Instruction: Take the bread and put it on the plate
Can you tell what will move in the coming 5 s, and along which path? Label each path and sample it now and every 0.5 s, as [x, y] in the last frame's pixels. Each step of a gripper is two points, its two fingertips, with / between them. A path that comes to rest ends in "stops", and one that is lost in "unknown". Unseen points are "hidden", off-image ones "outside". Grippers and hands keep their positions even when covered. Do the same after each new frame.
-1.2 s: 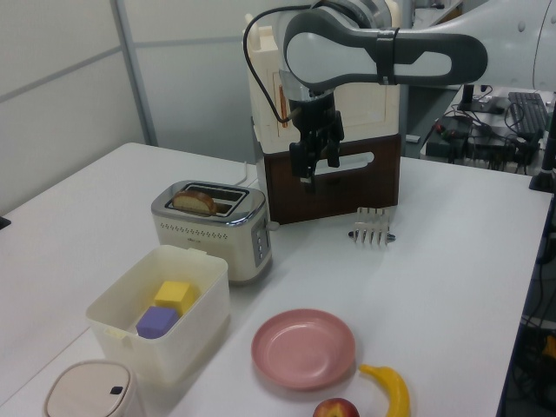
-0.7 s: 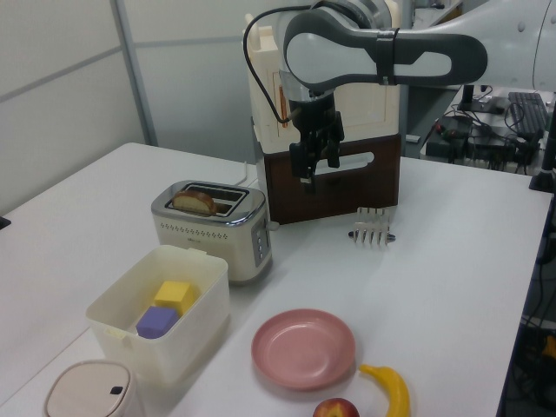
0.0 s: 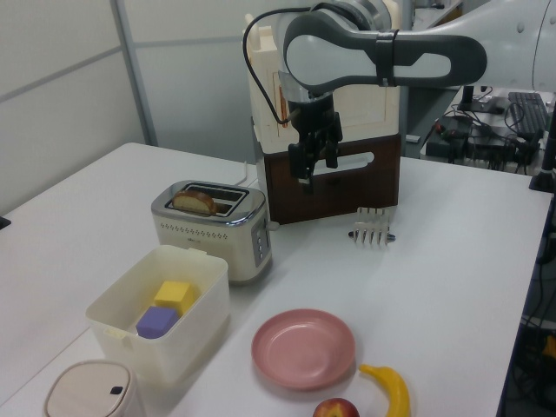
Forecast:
slice of bread: [197, 219] [197, 219] [197, 219] [197, 219] [197, 219] [196, 214] [190, 180] [187, 147] [217, 171] [263, 226] [296, 282]
gripper: [331, 168]/[309, 191] [304, 169]/[283, 192] [264, 160]/[241, 182] [237, 173]/[214, 195] [218, 195]/[202, 211] [207, 200]/[205, 202] [199, 168]/[196, 171] [192, 122]/[189, 124] [224, 154]/[221, 156] [266, 194]/[264, 196] [288, 248]/[287, 250]

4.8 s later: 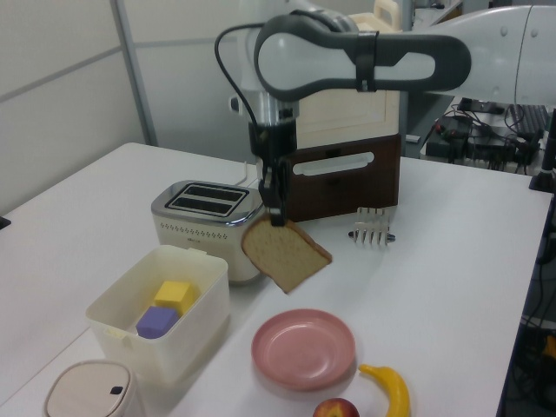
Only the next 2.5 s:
slice of bread: [284, 253] [305, 311] [281, 328] [313, 345] stops
gripper: [278, 219]/[277, 221] [294, 281]/[294, 283] [303, 292]/[303, 306] [297, 240]/[294, 267] [302, 206]/[289, 234] [313, 173]/[287, 197]

